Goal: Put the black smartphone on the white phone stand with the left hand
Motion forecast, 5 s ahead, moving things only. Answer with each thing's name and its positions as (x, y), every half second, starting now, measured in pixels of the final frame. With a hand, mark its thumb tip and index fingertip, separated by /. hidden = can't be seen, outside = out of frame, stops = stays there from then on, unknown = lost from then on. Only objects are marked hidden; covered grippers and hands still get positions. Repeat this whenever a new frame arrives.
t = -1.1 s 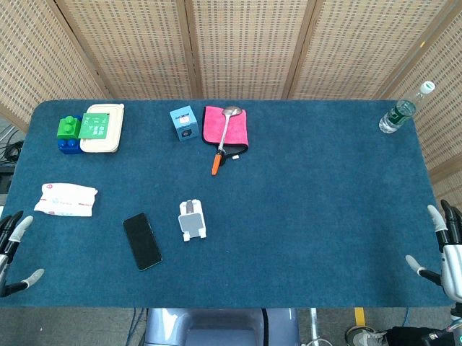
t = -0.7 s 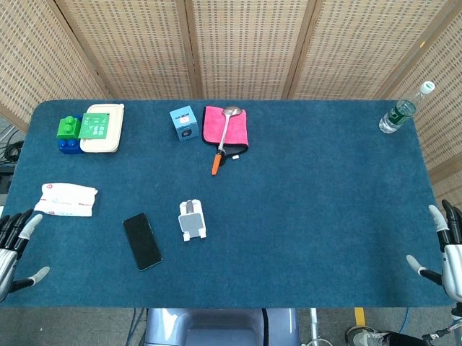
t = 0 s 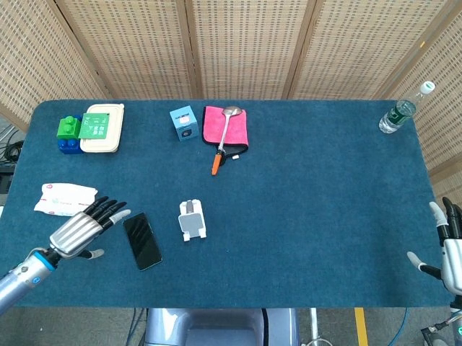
black smartphone: (142, 241) (142, 241) (142, 241) (142, 241) (143, 237) (148, 213) (177, 209) (185, 213) (188, 214) stops
left robot hand: (103, 252)/(129, 211) (128, 250)/(158, 217) (131, 252)/(161, 223) (129, 253)/(160, 228) (131, 246)/(152, 223) (137, 221)/(164, 205) (160, 208)/(198, 212) (169, 212)/(206, 216) (172, 214)/(212, 217) (172, 215)/(221, 216) (170, 216)/(223, 213)
right robot hand: (409, 254)/(432, 203) (409, 252)/(432, 201) (411, 252)/(434, 201) (411, 252)/(435, 201) (411, 252)/(435, 202) (413, 252)/(439, 202) stops

